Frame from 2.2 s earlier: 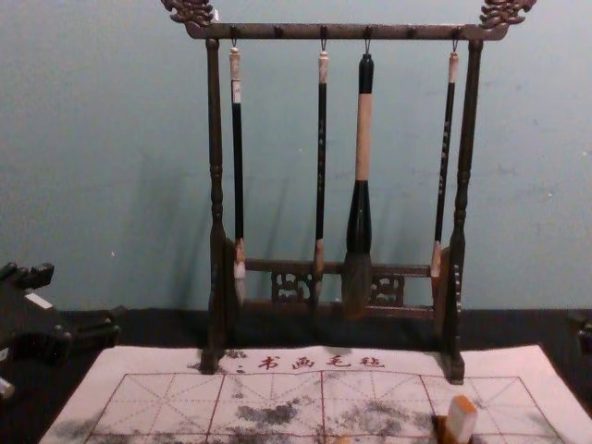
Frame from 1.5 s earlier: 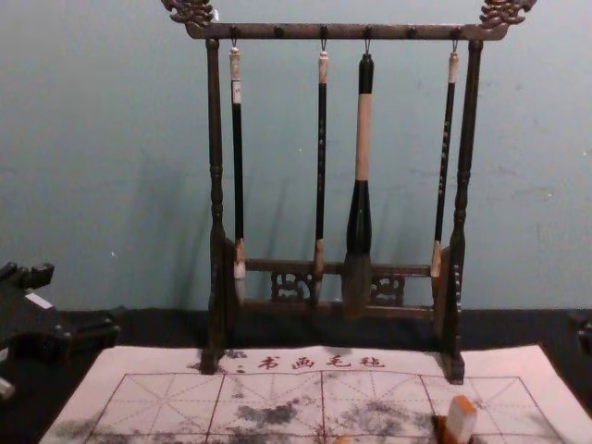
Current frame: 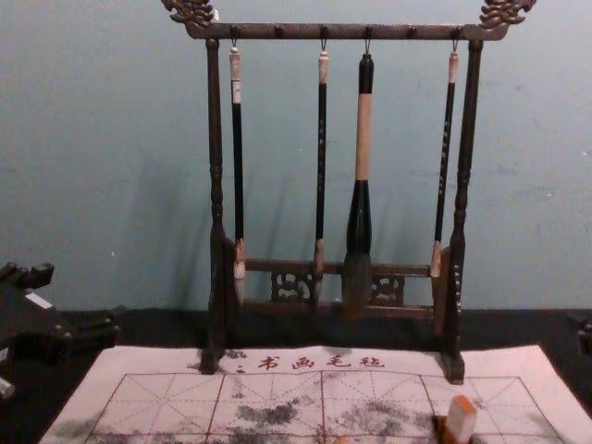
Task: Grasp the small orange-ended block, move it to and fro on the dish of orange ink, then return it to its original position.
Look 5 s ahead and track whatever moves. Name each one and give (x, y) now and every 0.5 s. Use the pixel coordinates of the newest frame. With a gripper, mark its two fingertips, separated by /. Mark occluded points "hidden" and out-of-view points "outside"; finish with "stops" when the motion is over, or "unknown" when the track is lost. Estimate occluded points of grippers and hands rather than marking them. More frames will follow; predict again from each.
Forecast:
robot's right gripper: (575, 318)/outside (571, 327)/outside (549, 417)/outside outside/(535, 402) (427, 431)/(495, 393) (416, 433)/(483, 395) (414, 434)/(481, 397) (419, 430)/(474, 399) (436, 420)/(461, 407) (447, 417)/(456, 412) (448, 406)/(457, 402)

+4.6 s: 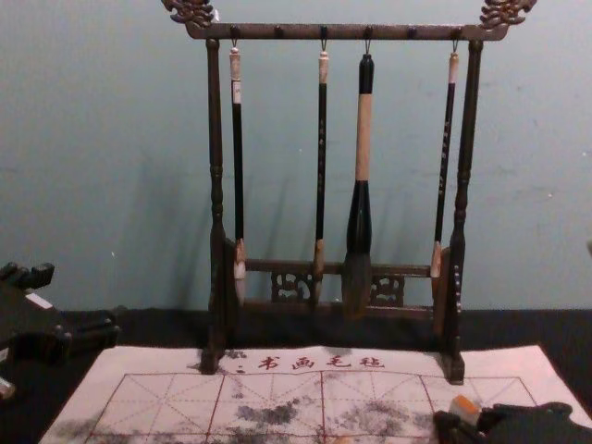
small orange-ended block: (456, 438) (456, 422) (471, 365) (432, 367) (394, 368) (358, 386) (330, 407) (322, 423) (328, 429) (339, 430) (336, 433)
robot's right gripper: (447, 417)/(456, 412) (448, 399)/(457, 394) (463, 339)/(472, 336) (438, 312)/(446, 308) (382, 339)/(389, 333) (343, 369)/(350, 363) (317, 389)/(323, 382) (305, 406)/(311, 399) (312, 408)/(318, 401) (325, 411)/(331, 403) (334, 418)/(340, 410)

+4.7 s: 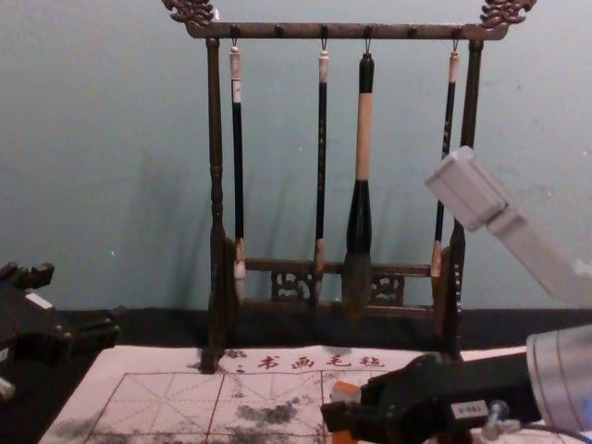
small orange-ended block: (343, 430) (331, 434) (320, 438) (308, 442) (318, 430) (337, 424) (331, 429) (320, 437) (312, 440) (319, 423) (345, 424)
robot's right gripper: (330, 412)/(336, 405) (331, 430)/(337, 422) (310, 442)/(316, 434) (292, 431)/(298, 423) (307, 413)/(313, 406) (325, 405)/(331, 397) (333, 420)/(339, 412) (319, 434)/(324, 426) (293, 429)/(299, 421) (301, 403)/(307, 396) (329, 405)/(335, 398)

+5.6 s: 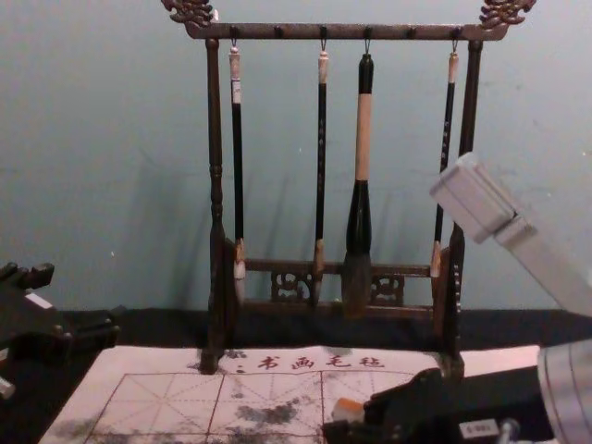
small orange-ended block: (345, 442) (313, 442) (310, 432) (323, 420) (348, 368) (431, 313) (460, 334) (476, 376) (465, 388) (463, 391) (462, 399)
robot's right gripper: (332, 433)/(338, 424) (299, 434)/(305, 425) (293, 413)/(299, 405) (305, 400)/(311, 393) (332, 346)/(339, 340) (419, 276)/(427, 272) (478, 326)/(487, 322) (464, 348)/(473, 344) (452, 360)/(461, 356) (453, 362)/(462, 358) (450, 369)/(459, 366)

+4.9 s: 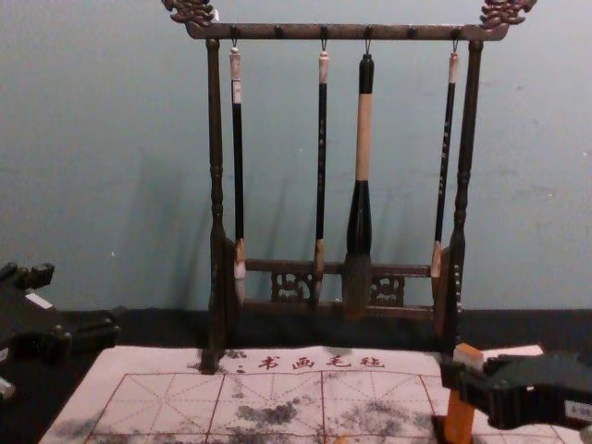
small orange-ended block: (462, 396) (459, 412) (454, 425) (452, 427) (458, 433) (463, 438) stops
robot's right gripper: (451, 368)/(460, 364) (447, 387)/(456, 383) (442, 403)/(451, 399) (440, 404)/(449, 399) (431, 407)/(455, 395) (415, 415)/(468, 388) (413, 402)/(478, 370) (507, 294)/(584, 270) (542, 348)/outside (542, 344)/outside (542, 343)/outside

